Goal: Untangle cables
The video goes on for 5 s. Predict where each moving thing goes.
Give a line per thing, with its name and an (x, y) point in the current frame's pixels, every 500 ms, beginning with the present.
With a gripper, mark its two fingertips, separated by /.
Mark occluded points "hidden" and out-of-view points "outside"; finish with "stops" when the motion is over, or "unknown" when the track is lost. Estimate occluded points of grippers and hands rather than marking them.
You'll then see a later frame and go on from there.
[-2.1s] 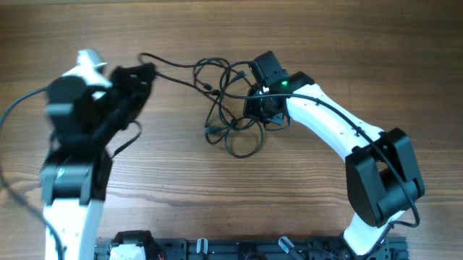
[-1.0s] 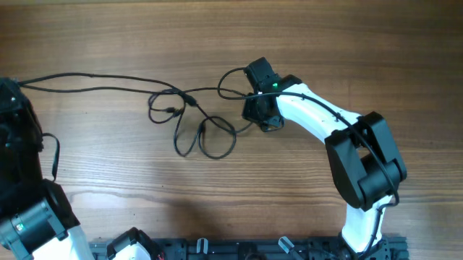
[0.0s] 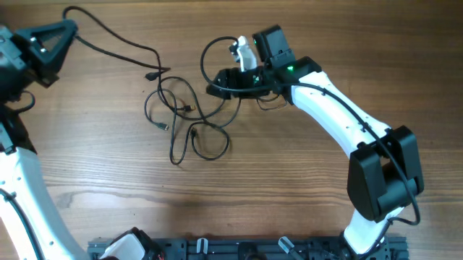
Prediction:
thick black cable: (122, 51) (164, 54) (167, 55) (169, 57) (176, 59) (209, 74) (261, 104) (279, 103) (279, 105) (280, 111) (281, 114)
robot's left gripper: (81, 26)/(81, 26) (135, 35)/(135, 35) (138, 36)/(138, 36) (140, 40)/(140, 40) (141, 38)/(141, 38) (160, 59)/(160, 57) (207, 97)/(213, 95) (189, 98)/(191, 97) (178, 101)/(178, 101) (172, 102)/(173, 101) (171, 103)/(175, 100)
robot's right gripper: (204, 88)/(221, 87) (195, 73)/(202, 71) (201, 79)/(213, 84) (193, 86)/(202, 92) (210, 85)/(210, 85) (285, 73)/(285, 74) (369, 87)/(369, 87) (413, 102)/(413, 103) (412, 103)/(413, 103) (404, 91)/(420, 117) (376, 77)/(397, 101)

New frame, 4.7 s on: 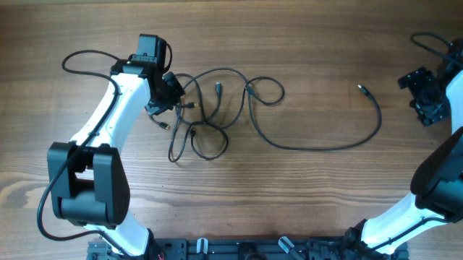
robot's left gripper: (172, 102)/(173, 101) (159, 110)/(187, 93) (158, 111)/(187, 93) (158, 111)/(187, 93) (158, 111)/(187, 93) (158, 111)/(187, 93) (158, 111)/(187, 93) (159, 110)/(187, 92) (131, 116)/(154, 91) (124, 124)/(147, 99) (123, 124)/(146, 99)
robot's right gripper: (402, 89)/(419, 116) (342, 71)/(367, 90) (304, 71)/(332, 85) (285, 72)/(315, 84) (243, 78)/(273, 85) (221, 74)/(244, 77) (218, 64)/(240, 65) (215, 73)/(238, 74) (204, 74)/(220, 76) (177, 88)/(193, 91) (173, 95)/(187, 99)

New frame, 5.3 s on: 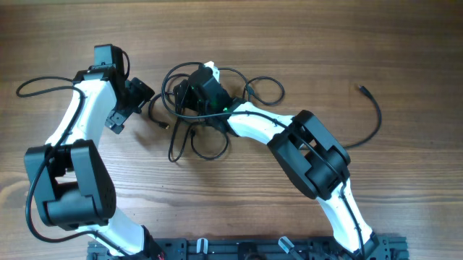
thick black cable: (281, 114) (281, 114) (281, 114) (280, 113) (280, 112) (281, 112) (281, 112) (283, 115) (282, 109) (313, 117) (351, 129)
thin black cable with small loop: (222, 102) (222, 102) (222, 102) (222, 102) (222, 102) (221, 101) (219, 101) (215, 104) (205, 106) stops
thin black cable with large loop: (187, 130) (187, 130) (187, 131) (189, 134) (190, 137) (192, 139) (192, 142) (182, 160) (176, 163) stops
robot's left gripper: (123, 124)/(146, 99) (123, 124)/(146, 99) (123, 124)/(146, 99) (123, 120)/(145, 95) (143, 116)/(158, 96) (157, 109)/(166, 87) (168, 105)/(177, 83) (173, 114)/(173, 114) (155, 116)/(155, 116) stops
robot's right gripper: (174, 89)/(188, 94) (175, 87)/(188, 93) (182, 91)/(182, 91) (179, 92)/(180, 92) (176, 92)/(177, 92) (173, 88)/(173, 89) (172, 91)/(172, 91) (172, 94)/(172, 94) (195, 67)/(195, 67) (256, 63)/(256, 63) (331, 89)/(331, 89)

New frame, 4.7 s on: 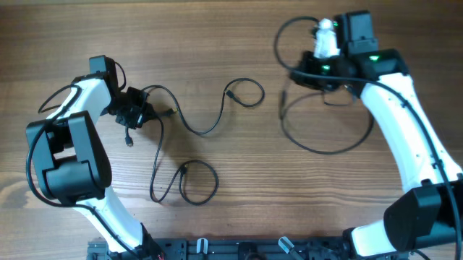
thick black cable: (329, 121) (365, 134) (405, 138) (421, 138) (419, 131) (418, 129) (418, 129) (418, 129) (415, 117) (409, 106) (403, 96)
robot's right gripper: (293, 76)/(294, 76) (347, 87)/(348, 87) (406, 81)/(407, 81) (437, 87)/(438, 88) (411, 88)/(437, 113) (406, 100)/(435, 126) (405, 113)/(413, 122) (397, 118)/(403, 129) (396, 97)/(396, 98) (374, 70)/(375, 71) (381, 64)/(401, 81)

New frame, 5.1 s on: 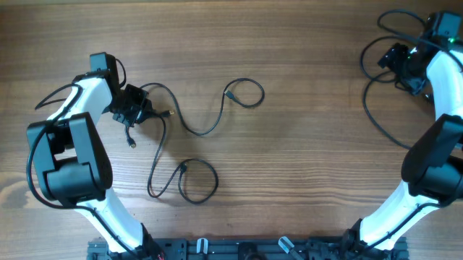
thin black cable with large loop: (173, 162) (174, 161) (174, 161) (174, 161) (174, 161) (174, 161) (174, 161) (174, 161) (174, 161) (188, 160) (188, 160)
robot's left gripper: (149, 117)/(152, 111) (155, 115)/(166, 100) (146, 110)/(165, 86) (152, 120)/(152, 120) (152, 145)/(163, 134) (154, 145)/(163, 136) (151, 140)/(163, 133) (163, 143)/(177, 137) (161, 144)/(170, 140) (161, 142)/(161, 142) (160, 143)/(161, 143)
robot's right gripper: (382, 66)/(403, 84) (335, 83)/(359, 97) (284, 86)/(309, 92) (245, 93)/(267, 95) (208, 92)/(227, 91) (195, 96)/(214, 93) (191, 91)/(216, 87) (189, 99)/(212, 92) (183, 116)/(209, 105) (178, 128)/(202, 114) (189, 125)/(209, 111)

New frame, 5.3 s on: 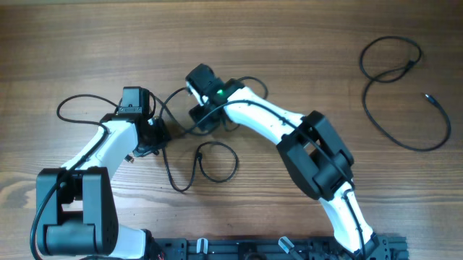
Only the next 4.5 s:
thin black cable with small loop: (204, 108) (216, 111) (217, 113) (212, 115) (209, 118) (208, 118) (208, 118) (209, 116) (204, 100) (194, 75)
robot's right gripper: (200, 119)/(219, 106) (247, 96)/(270, 91) (208, 96)/(225, 80) (194, 122)/(203, 101) (181, 144)/(187, 125) (189, 145)/(195, 128) (191, 142)/(194, 132) (192, 137)/(192, 136) (204, 84)/(204, 84) (220, 44)/(220, 44)

